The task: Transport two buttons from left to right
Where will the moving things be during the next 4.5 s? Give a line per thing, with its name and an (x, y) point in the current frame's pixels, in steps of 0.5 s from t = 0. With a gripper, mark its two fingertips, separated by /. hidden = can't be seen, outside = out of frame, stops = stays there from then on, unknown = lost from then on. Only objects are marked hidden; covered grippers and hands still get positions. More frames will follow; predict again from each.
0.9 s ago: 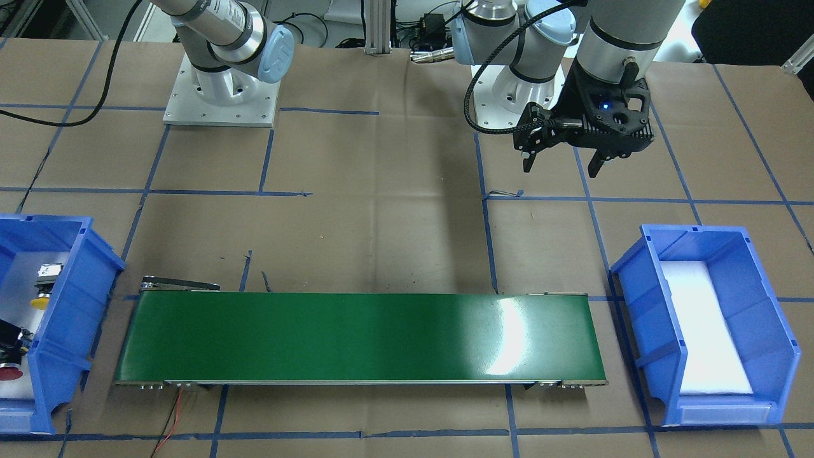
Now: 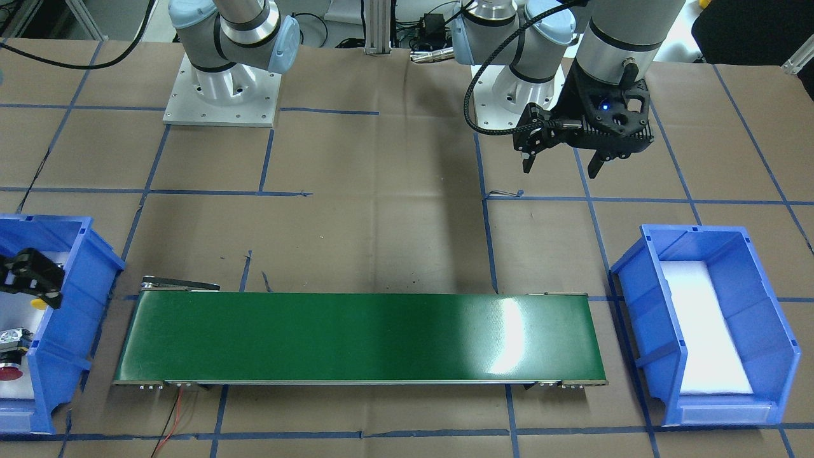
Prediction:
robot's right gripper: (59, 302)/outside (215, 250)/(145, 255) (247, 170)/(181, 170) (248, 126)/(184, 126) (243, 129)/(179, 128) (243, 142)/(180, 141) stops

